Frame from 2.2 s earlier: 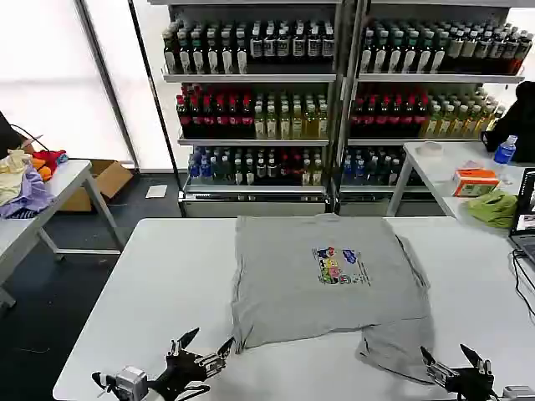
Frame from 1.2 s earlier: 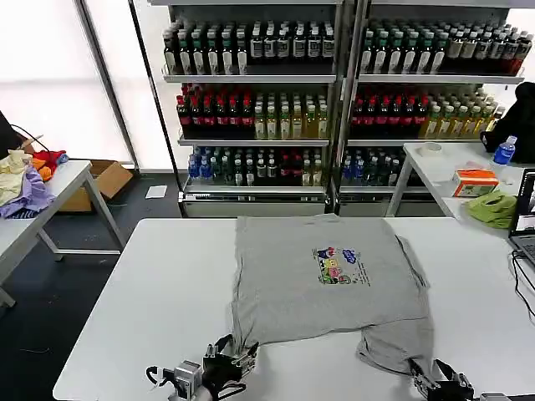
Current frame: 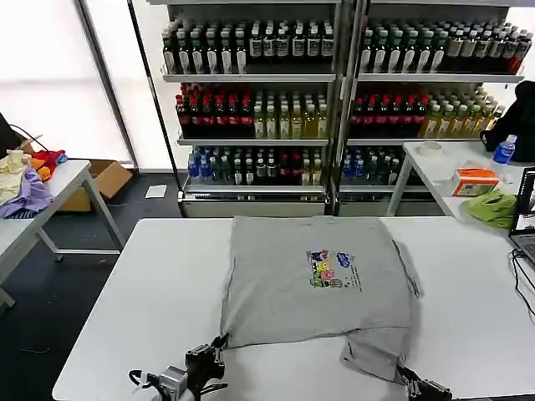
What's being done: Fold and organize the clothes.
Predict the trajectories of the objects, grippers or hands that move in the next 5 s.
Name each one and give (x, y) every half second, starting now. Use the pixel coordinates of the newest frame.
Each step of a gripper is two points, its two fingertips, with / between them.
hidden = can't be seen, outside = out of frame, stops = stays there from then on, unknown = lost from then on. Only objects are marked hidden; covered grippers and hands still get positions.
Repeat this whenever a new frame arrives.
gray printed shirt: (320, 289) (298, 299) (292, 294) (294, 279) (294, 270) (294, 270) (294, 269) (294, 270) (293, 271) (289, 281) (283, 294)
robot's left gripper: (221, 335)/(222, 335) (192, 349)/(193, 350) (186, 328)/(187, 328) (197, 300)/(197, 301) (199, 270)/(222, 281) (185, 265)/(209, 274) (194, 297)/(218, 307) (207, 305)/(207, 305) (204, 307)/(204, 307) (190, 329)/(190, 329) (157, 350)/(186, 359)
robot's right gripper: (394, 365)/(394, 365) (386, 367)/(386, 367) (380, 318)/(380, 318) (382, 270)/(382, 270) (352, 263)/(378, 262) (361, 267)/(387, 265) (387, 298)/(387, 298) (380, 308)/(380, 308) (376, 309)/(376, 309) (379, 317)/(379, 317) (360, 345)/(391, 340)

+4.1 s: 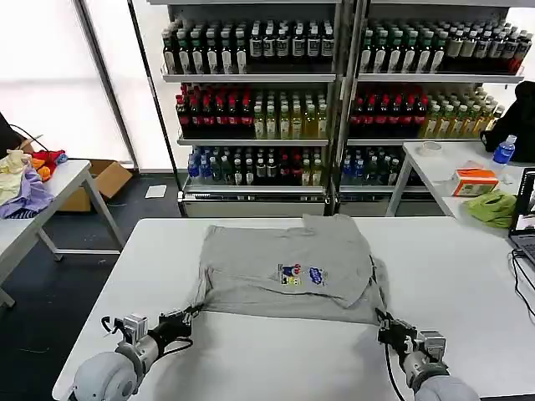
gray printed shirt: (293, 271) (288, 284) (282, 297) (278, 307) (278, 307) (278, 307) (278, 307) (278, 307) (278, 307) (277, 304) (276, 315)
robot's left gripper: (202, 309)/(203, 309) (186, 336)/(186, 336) (152, 348)/(181, 357) (131, 315)/(161, 324) (158, 271)/(182, 280) (180, 258)/(201, 266) (192, 261)/(203, 265) (196, 264)/(196, 264) (194, 262)/(194, 262) (192, 246)/(192, 246) (181, 252)/(181, 252)
robot's right gripper: (376, 309)/(376, 309) (380, 322)/(380, 322) (361, 347)/(391, 341) (372, 304)/(402, 298) (347, 237)/(370, 231) (327, 230)/(348, 225) (327, 233)/(327, 233) (319, 234)/(319, 234) (322, 233)/(322, 233) (330, 224)/(330, 224) (343, 244)/(343, 244)

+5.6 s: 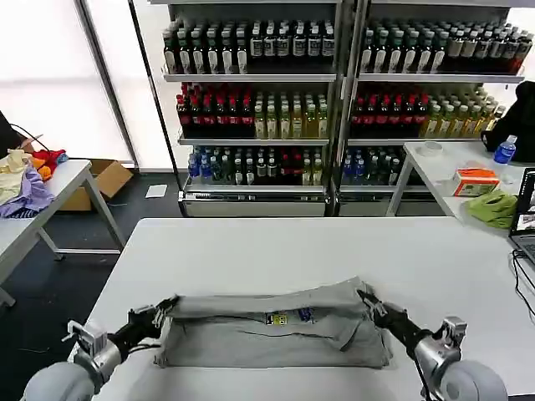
gray printed shirt: (276, 328) (277, 329) (278, 330) (278, 330) (277, 330) (261, 325) (182, 318) (171, 312) (195, 316) (209, 318) (210, 319)
robot's left gripper: (180, 302)/(180, 302) (160, 312)/(186, 326) (162, 307)/(191, 313) (178, 327)/(179, 327) (181, 329)/(181, 329) (158, 305)/(158, 305) (82, 286)/(82, 286) (98, 259)/(99, 259) (184, 269)/(185, 269) (225, 293)/(251, 300) (219, 283)/(246, 291)
robot's right gripper: (358, 297)/(358, 297) (358, 305)/(382, 302) (398, 284)/(426, 280) (411, 283)/(440, 278) (412, 283)/(441, 279) (410, 281)/(439, 276) (411, 281)/(439, 276) (406, 284)/(434, 280) (404, 291)/(431, 287) (402, 291)/(430, 287) (403, 287)/(431, 284)

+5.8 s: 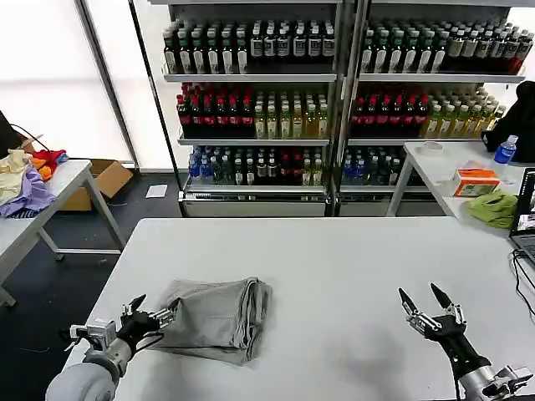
gray printed shirt: (211, 320) (211, 320) (211, 319) (195, 317) (119, 306) (126, 297) (158, 296) (191, 309) (193, 310) (195, 310) (198, 310)
robot's left gripper: (151, 295)/(180, 297) (170, 308)/(171, 308) (177, 312)/(177, 312) (165, 303)/(165, 303) (77, 281)/(77, 281) (79, 262)/(80, 262) (185, 280)/(213, 282) (213, 274)/(239, 271) (144, 253)/(173, 248) (112, 249)/(143, 243) (99, 249)/(131, 242)
robot's right gripper: (400, 284)/(428, 280) (402, 281)/(430, 277) (401, 280)/(429, 276) (397, 276)/(424, 272) (397, 273)/(424, 269) (400, 275)/(428, 273) (388, 279)/(416, 277) (351, 278)/(377, 277) (256, 286)/(279, 282) (236, 306)/(236, 306) (223, 301)/(223, 301)

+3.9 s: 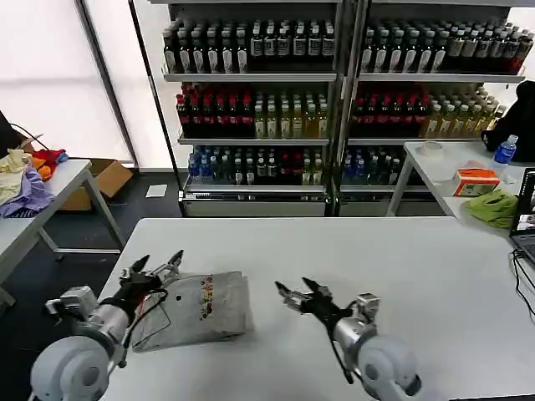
gray printed shirt: (192, 310) (195, 310) (198, 310) (213, 309) (268, 305) (282, 304) stops
robot's left gripper: (156, 255)/(184, 250) (116, 249)/(147, 244) (103, 250)/(135, 243) (93, 249)/(126, 243) (101, 250)/(132, 244) (103, 250)/(135, 244) (104, 251)/(136, 246) (110, 257)/(142, 252) (119, 262)/(150, 257) (125, 268)/(156, 264) (124, 268)/(156, 264)
robot's right gripper: (274, 280)/(297, 276) (240, 306)/(240, 306) (224, 302)/(224, 302) (245, 297)/(245, 297) (298, 299)/(320, 295) (326, 290)/(350, 284) (283, 273)/(308, 266) (271, 268)/(296, 263) (352, 239)/(379, 237) (374, 267)/(403, 263) (375, 283)/(404, 278)

